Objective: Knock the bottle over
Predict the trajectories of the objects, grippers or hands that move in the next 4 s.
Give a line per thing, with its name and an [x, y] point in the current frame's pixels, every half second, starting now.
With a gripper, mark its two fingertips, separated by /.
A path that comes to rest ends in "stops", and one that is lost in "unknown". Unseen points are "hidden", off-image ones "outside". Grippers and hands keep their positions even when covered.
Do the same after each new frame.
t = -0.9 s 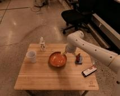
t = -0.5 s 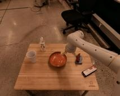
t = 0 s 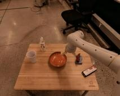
robot's right gripper: [73, 55]/[61, 55] [73, 55]/[61, 55] [73, 55]/[61, 55] [70, 54]/[58, 53] [61, 51]/[49, 51] [55, 48]/[43, 50] [51, 45]/[40, 46] [51, 40]/[40, 41] [56, 38]/[46, 39]

